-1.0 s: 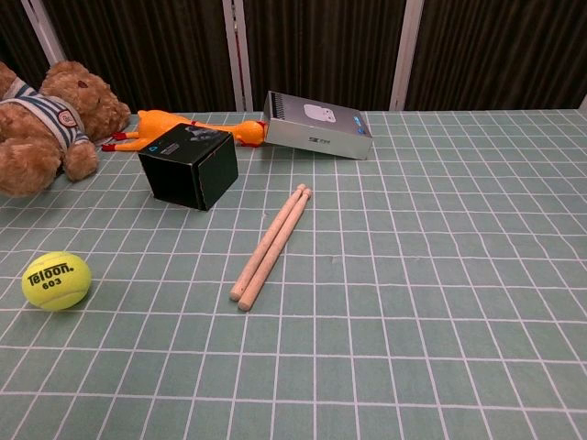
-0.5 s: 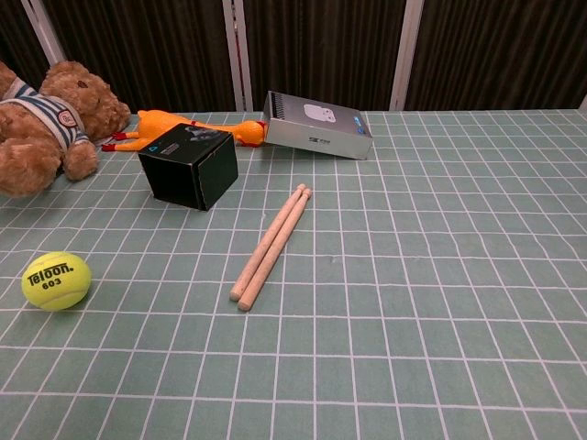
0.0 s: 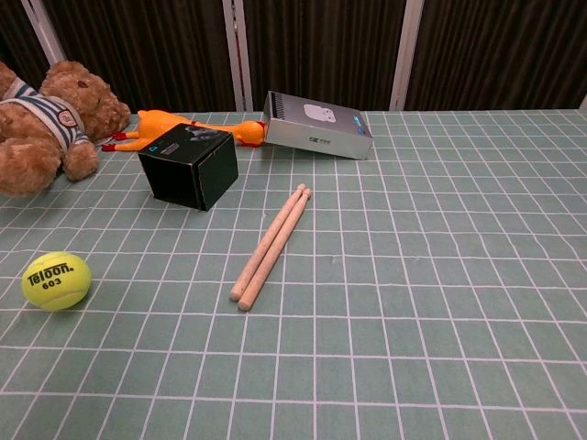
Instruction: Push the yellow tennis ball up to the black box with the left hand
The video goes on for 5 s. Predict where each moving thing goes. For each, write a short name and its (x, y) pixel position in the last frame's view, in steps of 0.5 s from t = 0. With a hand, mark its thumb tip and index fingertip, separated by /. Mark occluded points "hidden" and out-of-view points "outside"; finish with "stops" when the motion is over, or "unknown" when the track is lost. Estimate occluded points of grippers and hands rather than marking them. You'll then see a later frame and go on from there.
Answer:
yellow tennis ball: (56, 280) (60, 279) (80, 259) (89, 255) (99, 245) (115, 224) (123, 210) (123, 206) (122, 206) (136, 199) (160, 186)
left robot hand: outside (16, 353)/(25, 346) (49, 342)/(64, 329) (55, 326)/(72, 314) (61, 315)/(83, 301) (83, 292)/(106, 279) (98, 276)/(120, 265) (89, 272)/(112, 264) (82, 251)/(102, 243) (95, 236)/(108, 231) (120, 225)/(129, 222)

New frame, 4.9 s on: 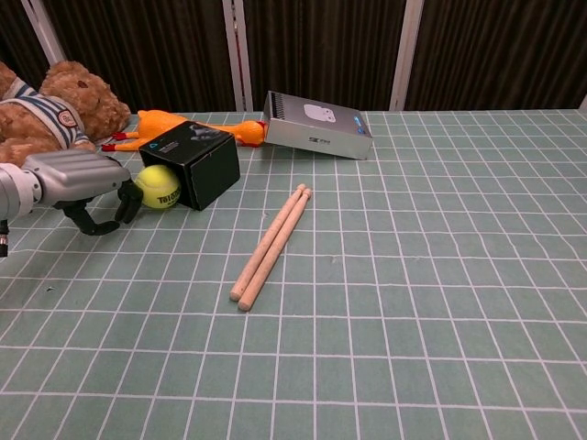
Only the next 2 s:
yellow tennis ball: (158, 187) (170, 184) hidden hidden (199, 166)
black box: (191, 164) (192, 164) (201, 162) (207, 160) (207, 160)
left robot hand: (118, 225)/(126, 222) (127, 227)/(141, 222) (133, 218)/(165, 187) (138, 217)/(179, 169) (138, 223)/(179, 172)

